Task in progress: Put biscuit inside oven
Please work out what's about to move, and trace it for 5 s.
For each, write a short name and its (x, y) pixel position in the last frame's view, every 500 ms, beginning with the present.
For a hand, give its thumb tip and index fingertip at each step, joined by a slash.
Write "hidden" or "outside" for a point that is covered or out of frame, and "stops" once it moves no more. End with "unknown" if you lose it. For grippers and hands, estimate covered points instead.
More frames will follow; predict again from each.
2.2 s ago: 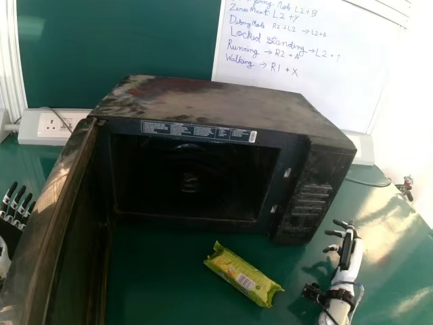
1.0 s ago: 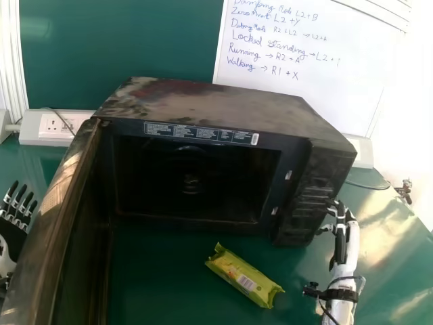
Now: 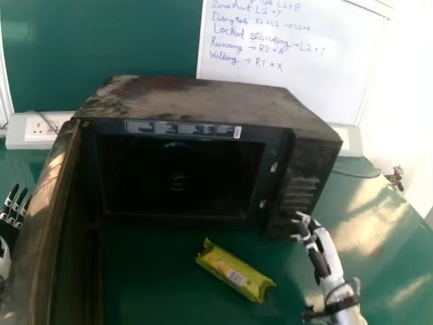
right robot hand: (299, 223)/(293, 213) (282, 228)/(281, 215) (269, 234)/(272, 218) (256, 240)/(262, 221) (246, 248)/(257, 225) (236, 257)/(252, 229) (227, 268)/(243, 238) (222, 276)/(239, 245) (221, 282)/(237, 250) (223, 287)/(241, 253) (226, 292)/(249, 256)

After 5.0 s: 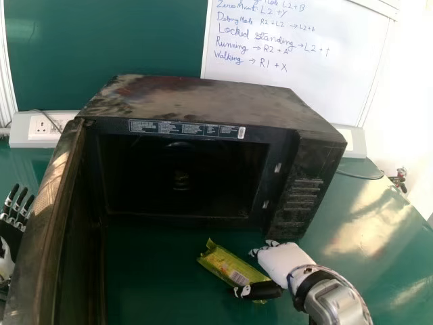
green biscuit packet: (236, 272) (236, 272) (236, 272) (236, 272) (236, 272) (236, 272) (237, 270) (237, 269) (234, 264) (229, 253) (222, 244)
right robot hand: (226, 292)/(249, 256) (223, 296)/(247, 259) (219, 296)/(244, 259) (216, 294)/(242, 259) (218, 287)/(240, 258) (221, 279)/(239, 257) (221, 273)/(241, 257) (221, 272)/(242, 257) (219, 266)/(241, 251) (214, 255)/(237, 240) (207, 246)/(230, 231)

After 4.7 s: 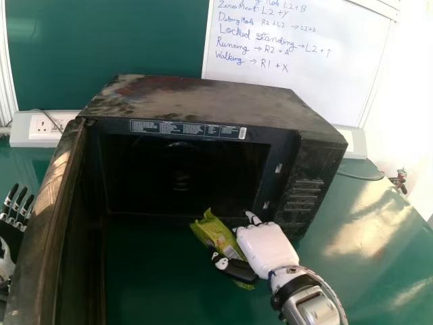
green biscuit packet: (227, 248) (219, 242) (211, 235) (203, 228) (199, 220) (199, 212) (198, 204) (197, 200) (192, 197) (181, 189) (177, 180)
right robot hand: (211, 250)/(235, 235) (204, 243)/(227, 228) (196, 237)/(220, 221) (188, 231)/(212, 214) (186, 223)/(208, 205) (186, 214)/(209, 197) (185, 207)/(208, 190) (184, 202)/(206, 185) (180, 198)/(202, 183) (170, 191)/(191, 175) (166, 181)/(187, 167)

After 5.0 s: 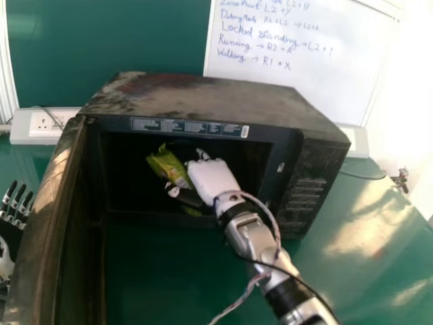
green biscuit packet: (177, 180) (184, 173) (186, 167) (187, 163) (189, 164) (189, 166) (190, 167) (183, 177) (178, 183) stops
right robot hand: (166, 181)/(187, 167) (174, 175)/(194, 161) (176, 167)/(197, 153) (177, 163)/(198, 149) (179, 164)/(200, 151) (178, 166)/(200, 152) (179, 166)/(201, 152) (175, 172)/(198, 152) (171, 177)/(196, 153) (168, 178)/(196, 153) (163, 178)/(190, 154)

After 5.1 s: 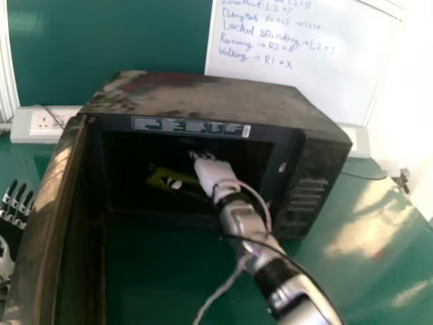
black microwave door: (60, 253) (60, 253) (60, 253) (60, 253) (60, 253) (60, 253) (60, 253) (60, 253) (60, 253) (60, 253) (74, 252)
left robot hand: (0, 219)/(16, 180) (0, 219)/(16, 181) (0, 219)/(17, 181) (0, 220)/(17, 182) (0, 220)/(17, 182) (0, 220)/(18, 182) (0, 219)/(16, 181) (0, 219)/(16, 181) (0, 213)/(17, 175) (0, 213)/(34, 176) (0, 214)/(46, 181)
right robot hand: (162, 179)/(189, 154) (175, 196)/(196, 167) (183, 207)/(204, 178) (190, 217)/(213, 189) (225, 220)/(237, 198) (259, 223)/(260, 206) (308, 208)/(298, 202) (343, 214)/(328, 209) (348, 222)/(333, 217) (345, 224)/(330, 219) (344, 224)/(329, 219)

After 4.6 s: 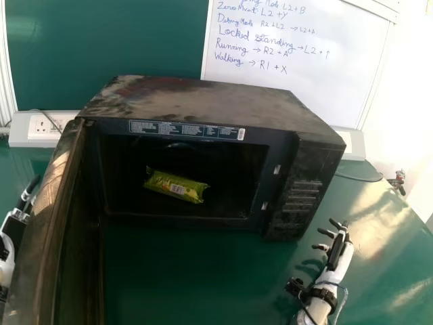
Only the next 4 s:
black microwave door: (60, 253) (77, 252) (94, 251) (126, 247) (157, 238) (181, 224) (194, 206) (195, 195) (193, 183)
left robot hand: (0, 213)/(39, 177) (0, 215)/(48, 182) (0, 216)/(58, 186) (4, 213)/(68, 192) (15, 215)/(79, 197) (32, 217)/(97, 202) (55, 220)/(121, 206) (68, 207)/(125, 198) (97, 191)/(144, 185)

